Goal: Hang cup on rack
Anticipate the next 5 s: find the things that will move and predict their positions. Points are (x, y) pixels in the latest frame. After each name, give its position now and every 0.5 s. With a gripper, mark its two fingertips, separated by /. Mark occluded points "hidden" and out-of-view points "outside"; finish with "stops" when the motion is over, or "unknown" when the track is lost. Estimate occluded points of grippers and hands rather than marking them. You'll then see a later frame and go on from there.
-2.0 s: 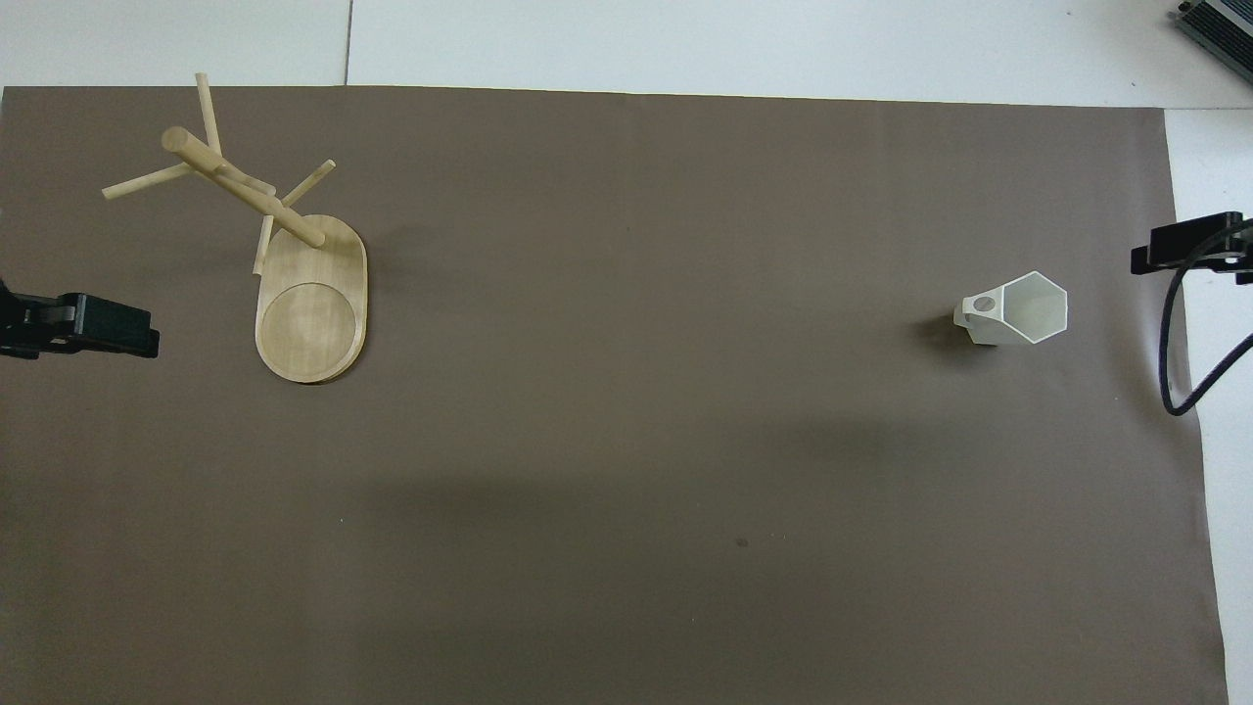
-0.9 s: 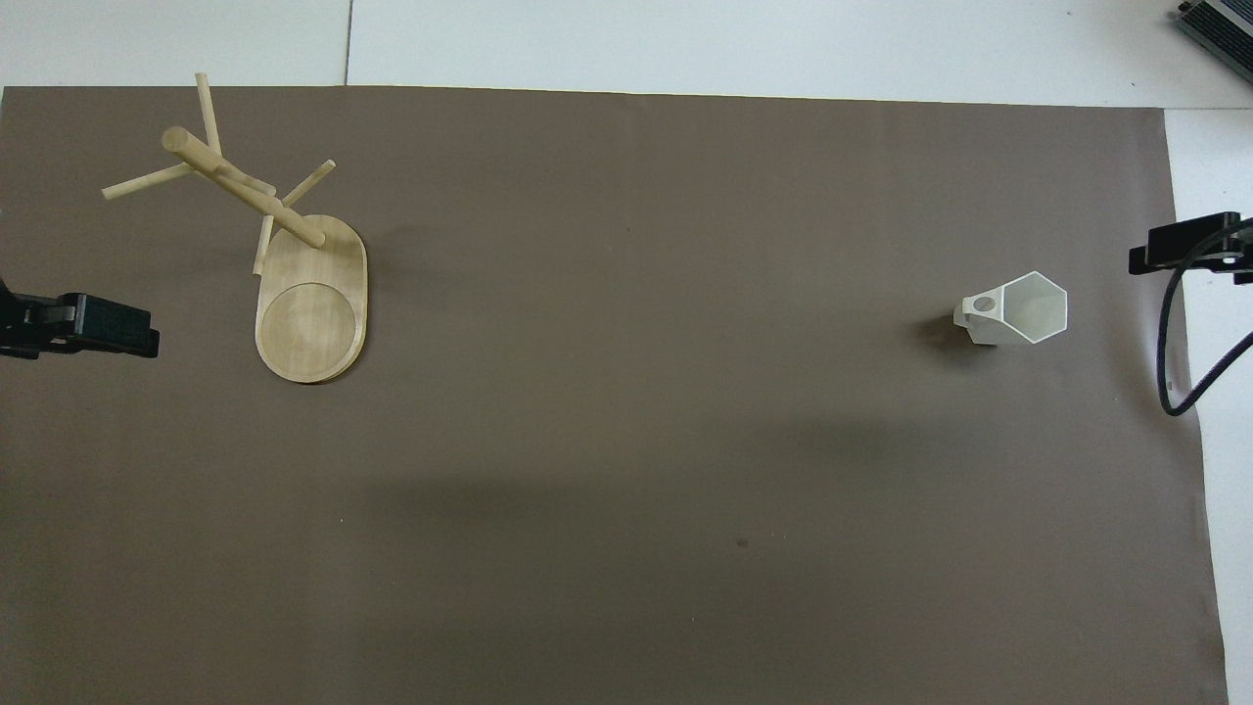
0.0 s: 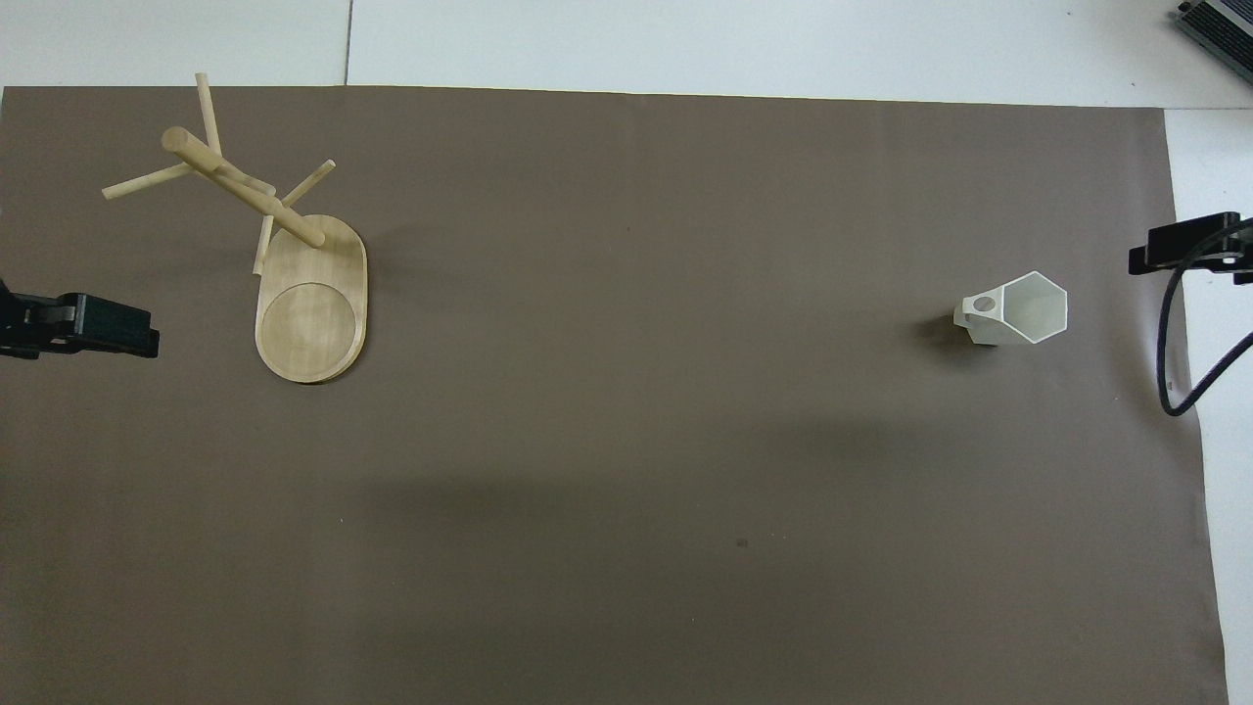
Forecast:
robot's right gripper: (1236, 271)/(1137, 261) (1236, 270)/(1136, 263) (1236, 277)/(1136, 275) (1223, 296)/(1125, 295) (1200, 309)/(1107, 307) (1179, 304)/(1093, 304) (1154, 292)/(1073, 292) (1125, 296)/(1048, 297) (1108, 308)/(1033, 309) (1100, 315)/(1026, 315) (1091, 315)/(1030, 316)

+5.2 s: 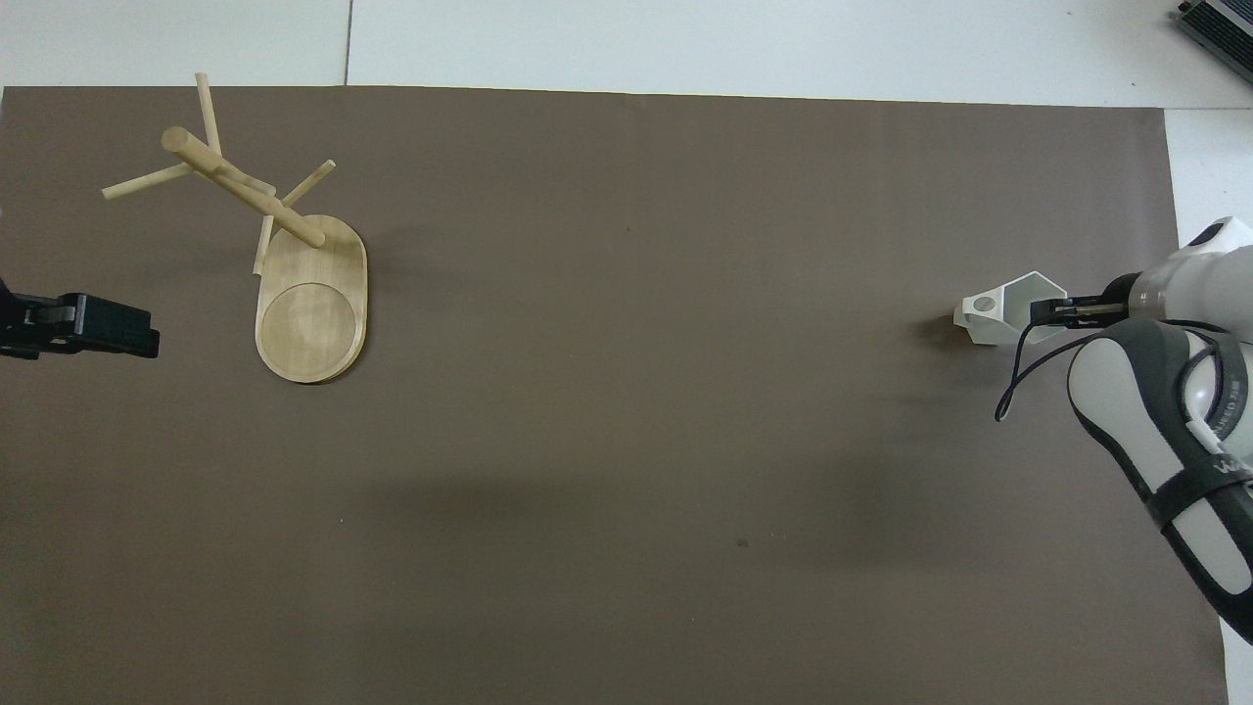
white hexagonal cup: (1012, 309) (1012, 309) (1019, 308) (1027, 304) (1040, 286) (997, 288) (910, 310) (706, 360) (525, 404) (386, 413) (392, 415)
robot's left gripper: (139, 344)/(24, 347) (139, 344)/(24, 347) (139, 344)/(24, 347) (139, 344)/(24, 347) (139, 344)/(24, 347) (146, 364)/(33, 369) (169, 444)/(57, 477) (242, 460)/(162, 545) (268, 411)/(247, 520) (282, 378)/(287, 484) (299, 372)/(301, 478)
robot's right gripper: (1088, 315)/(1032, 316) (1073, 315)/(1041, 316) (1061, 311)/(1058, 311) (1065, 311)/(1062, 311) (1093, 288)/(1089, 288) (1042, 291)/(1038, 290) (887, 331)/(884, 331) (702, 391)/(699, 391) (585, 423)/(581, 422) (450, 441)/(446, 439) (454, 442)/(450, 440)

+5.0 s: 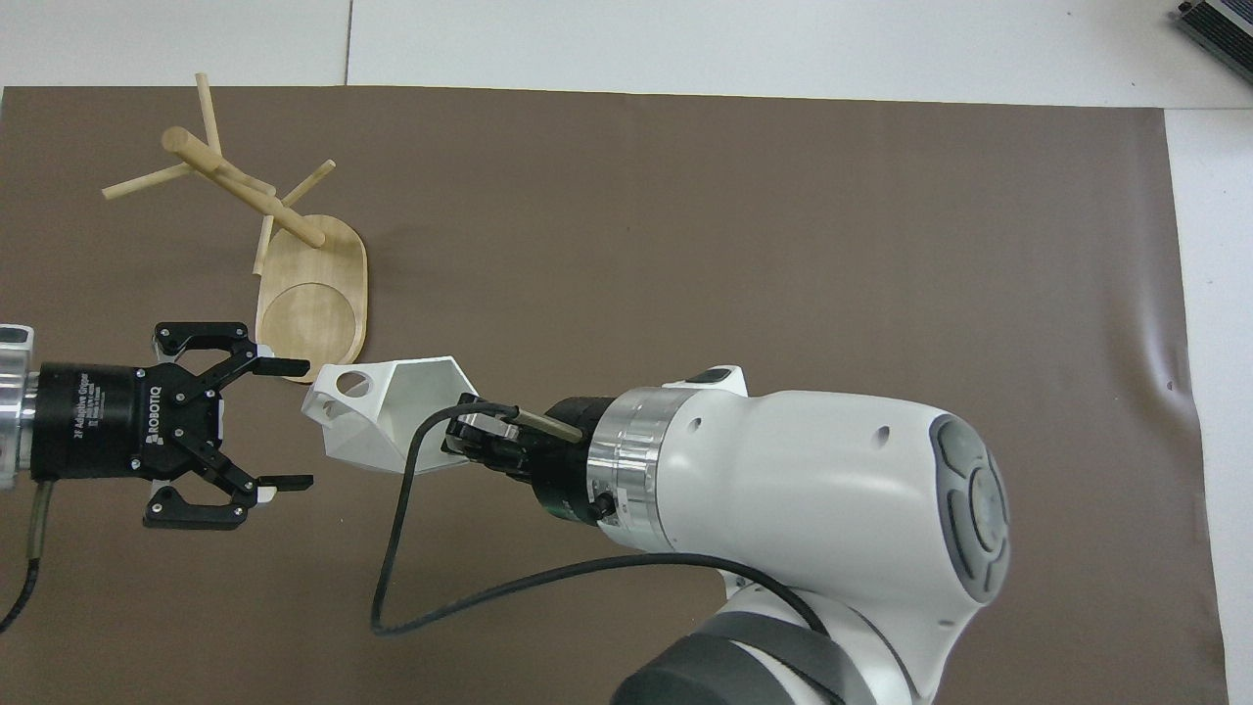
white hexagonal cup: (392, 415) (393, 415) (394, 415) (394, 415) (394, 415) (392, 419) (390, 419) (386, 419) (378, 417) (366, 402) (348, 340)
robot's left gripper: (299, 372)/(301, 478) (319, 367)/(318, 474) (341, 370)/(338, 478) (367, 379)/(361, 488) (378, 385)/(371, 493) (381, 395)/(377, 477) (380, 395)/(375, 478) (375, 393)/(370, 476) (371, 400)/(367, 480) (347, 391)/(353, 463) (313, 347)/(340, 403)
robot's right gripper: (454, 442)/(450, 440) (456, 443)/(452, 441) (456, 443)/(452, 441) (456, 443)/(452, 441) (456, 443)/(453, 441) (455, 445)/(452, 443) (454, 446)/(450, 444) (486, 451)/(433, 425) (520, 448)/(429, 415) (531, 437)/(441, 405) (656, 350)/(574, 318)

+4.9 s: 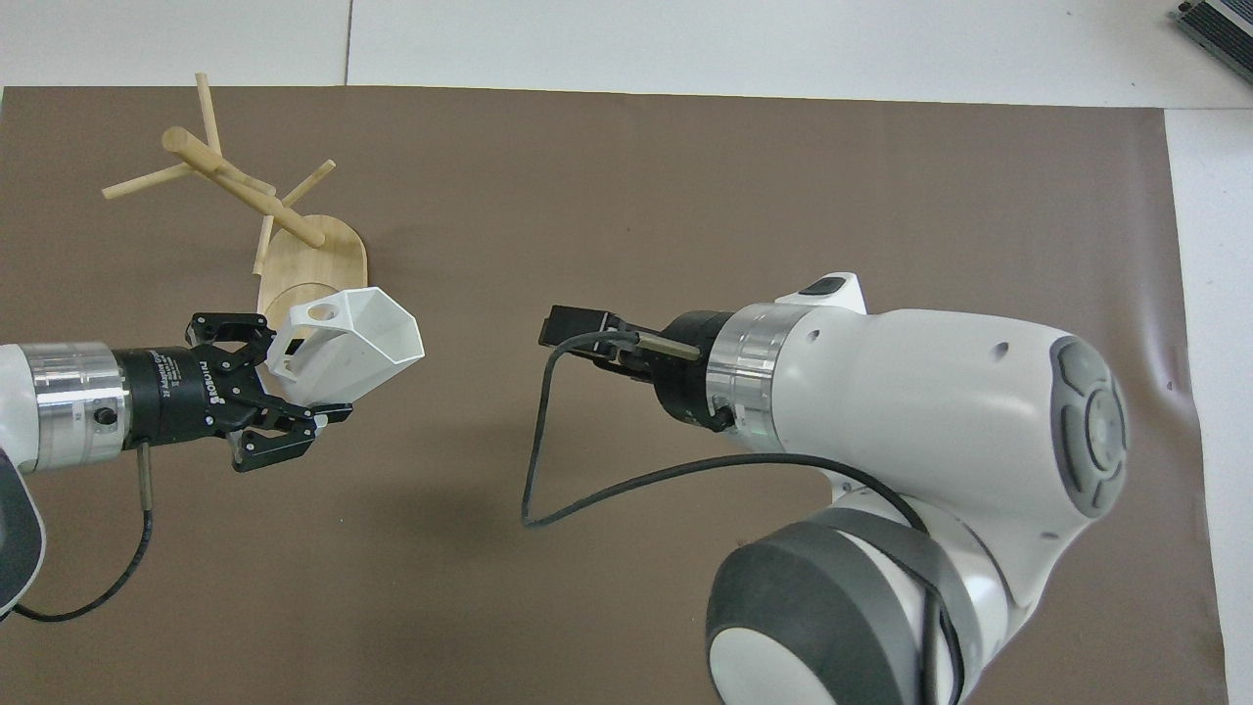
white hexagonal cup: (347, 347) (360, 297) (341, 252) (324, 223) (325, 214) (315, 208) (308, 199) (299, 194) (289, 190) (282, 198) (280, 200)
robot's left gripper: (314, 350)/(340, 407) (326, 309)/(363, 355) (301, 261)/(346, 301) (290, 243)/(338, 278) (292, 234)/(341, 267) (284, 229)/(334, 261) (273, 222)/(324, 251) (269, 221)/(321, 246) (263, 218)/(315, 241) (243, 216)/(314, 245) (207, 218)/(276, 252)
robot's right gripper: (629, 366)/(546, 333) (821, 265)/(742, 248) (951, 226)/(875, 218) (1099, 232)/(1017, 240) (1173, 260)/(1088, 273) (1224, 280)/(1126, 291) (1242, 306)/(1140, 303) (1231, 294)/(1125, 295) (1227, 279)/(1120, 278) (1249, 239)/(1138, 237) outside/(1178, 241)

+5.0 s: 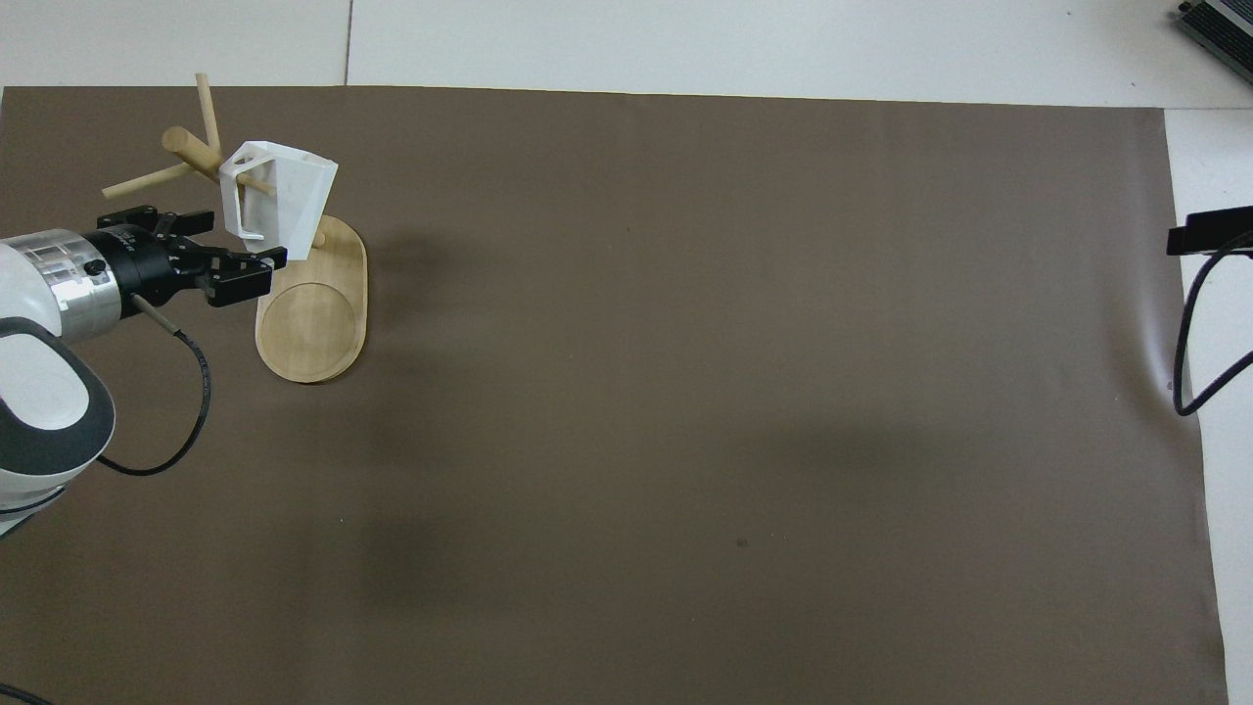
robot's left gripper: (207, 218)/(275, 252) (150, 247)/(219, 292) (72, 222)/(130, 303) (49, 181)/(57, 285) (29, 175)/outside (111, 242)/(10, 284) (126, 319)/(12, 318) (141, 343)/(26, 337) (128, 333)/(15, 331) (137, 343)/(23, 338) (116, 342)/(1, 340)
robot's right gripper: outside/(1178, 241) outside/(1178, 256) outside/(1166, 282) outside/(1161, 294) stops

